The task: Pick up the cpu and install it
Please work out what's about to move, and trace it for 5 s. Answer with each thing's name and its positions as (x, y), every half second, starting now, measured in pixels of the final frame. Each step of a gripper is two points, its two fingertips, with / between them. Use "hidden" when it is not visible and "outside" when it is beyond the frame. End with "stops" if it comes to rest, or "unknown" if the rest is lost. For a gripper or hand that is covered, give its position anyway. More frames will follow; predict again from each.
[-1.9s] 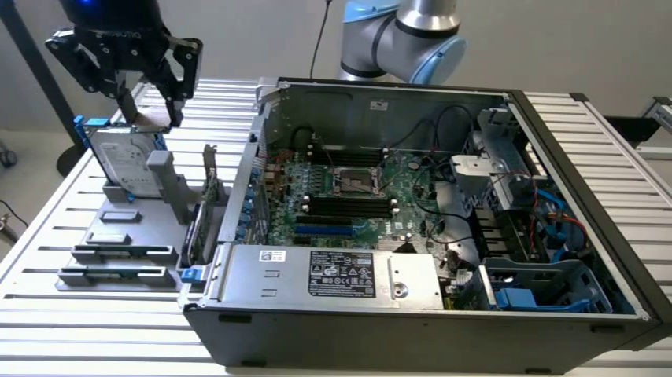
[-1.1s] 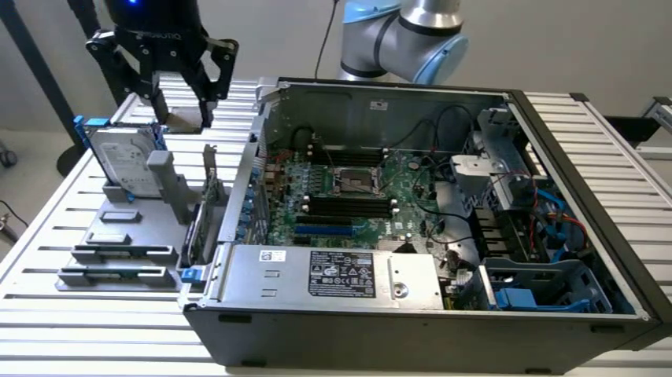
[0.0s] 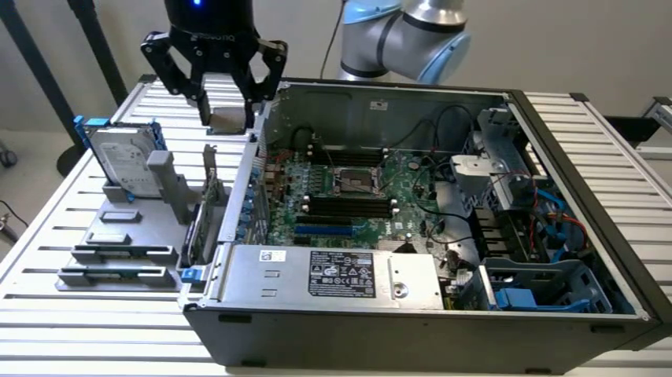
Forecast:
square silver CPU: (227, 120) (247, 120) (267, 119) (284, 119) (300, 120) (315, 121) (330, 122) (343, 123) (349, 126) (354, 129) (359, 131)
gripper: (247, 124)/(209, 122) (266, 123)/(229, 122) (286, 123)/(250, 121) (305, 122)/(270, 120) (322, 122)/(288, 120) (337, 122)/(304, 120) (350, 124)/(317, 122) (360, 126)/(328, 124) (367, 130)/(336, 128) (371, 133)/(341, 131) (373, 135)/(343, 133)

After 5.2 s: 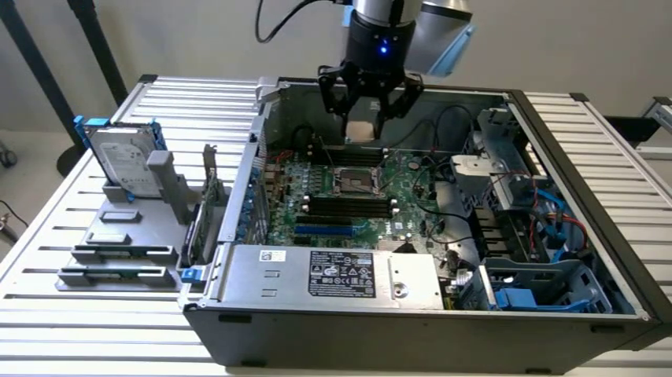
gripper: (374, 136)/(344, 134) (375, 138)/(346, 136) (375, 140)/(347, 138) (375, 142)/(347, 140) (374, 144)/(347, 142) (374, 145)/(347, 142) stops

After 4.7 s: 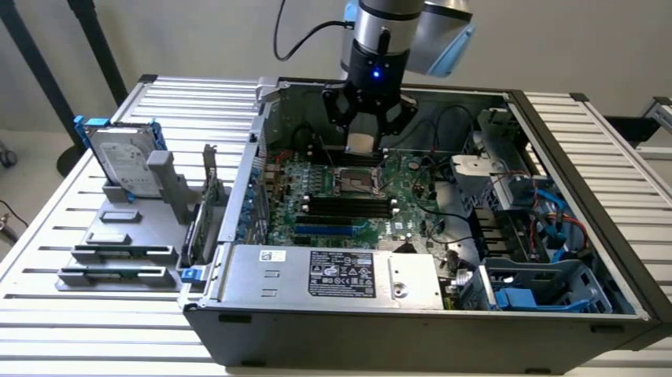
square silver CPU: (360, 145) (360, 146) (360, 147) (360, 149) (360, 150) (360, 151) (361, 153) (361, 155) stops
gripper: (373, 148)/(346, 143) (373, 150)/(347, 144) (373, 153)/(348, 145) (373, 155)/(349, 145) (373, 157)/(350, 146) (373, 159)/(351, 147) (373, 161)/(352, 148) (372, 163)/(353, 149) (372, 165)/(354, 150) stops

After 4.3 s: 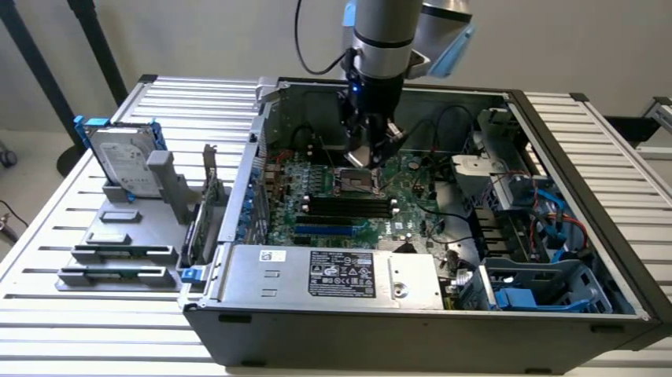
gripper: (372, 167)/(355, 151) (371, 169)/(356, 152) (370, 171)/(358, 154) (370, 174)/(359, 156) (369, 176)/(361, 158) (368, 178)/(362, 159) (368, 178)/(364, 160) (366, 179)/(364, 160) (363, 180)/(361, 161) (360, 180)/(358, 161) (355, 181)/(354, 162)

